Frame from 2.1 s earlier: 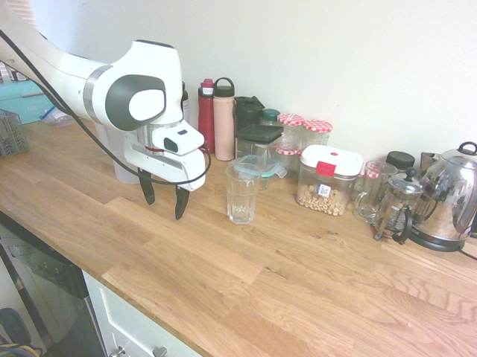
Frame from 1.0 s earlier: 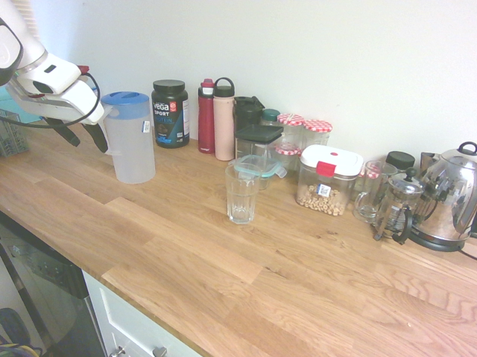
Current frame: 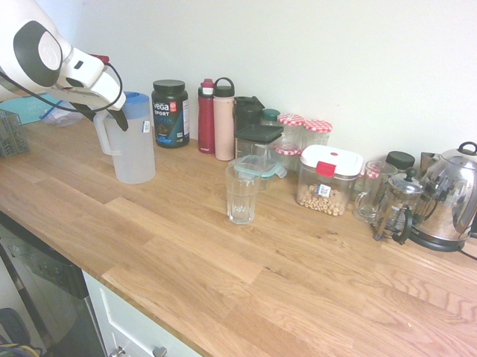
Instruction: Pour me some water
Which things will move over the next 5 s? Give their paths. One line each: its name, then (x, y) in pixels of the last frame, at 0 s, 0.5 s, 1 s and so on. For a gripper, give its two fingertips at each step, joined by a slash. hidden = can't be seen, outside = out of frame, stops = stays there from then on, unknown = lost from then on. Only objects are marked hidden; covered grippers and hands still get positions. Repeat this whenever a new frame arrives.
translucent pitcher with blue lid: (130, 138) (130, 138) (130, 137) (128, 136) (110, 139) (121, 152) (160, 179) (199, 205) (227, 201) (253, 188) (268, 196)
gripper: (124, 125)/(99, 120) (121, 127)/(102, 123) (115, 126)/(106, 124) (111, 126)/(109, 126) (86, 127)/(84, 126) (71, 125)/(69, 124) (107, 132)/(104, 132) (179, 178)/(175, 177) (248, 170)/(244, 170) (267, 160)/(263, 161) (274, 160)/(271, 162)

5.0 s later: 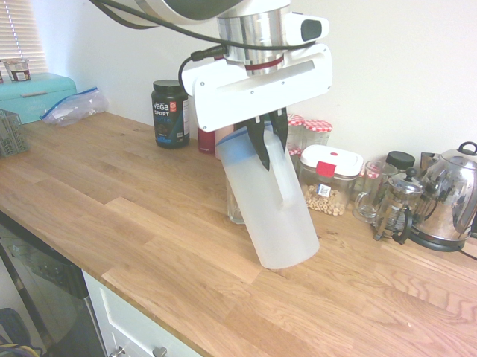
translucent pitcher with blue lid: (268, 196) (275, 189) (283, 192) (285, 190) (288, 191) (293, 187) (278, 172) (267, 175) (206, 220) (166, 179) (127, 145)
gripper: (274, 160)/(271, 162) (278, 144)/(275, 145) (282, 140)/(279, 142) (278, 138)/(275, 139) (280, 146)/(278, 148) (285, 144)/(282, 145) (277, 130)/(274, 131) (269, 133)/(265, 134) (200, 202)/(195, 201) (159, 153)/(155, 152) (102, 128)/(99, 127)

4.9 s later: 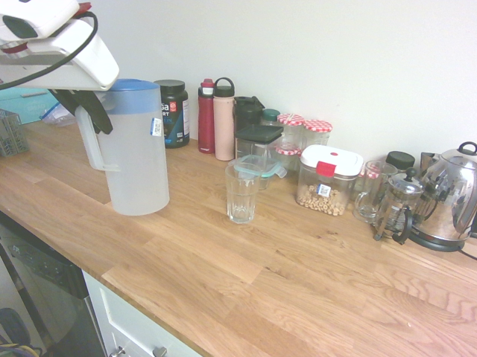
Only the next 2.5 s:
translucent pitcher with blue lid: (131, 147) (100, 134) (110, 126) (131, 140) (133, 144) (134, 146)
gripper: (109, 129)/(106, 129) (71, 118)/(69, 118) (87, 113)/(85, 113) (112, 127)/(110, 126) (118, 132)/(116, 132) (110, 134)/(108, 134)

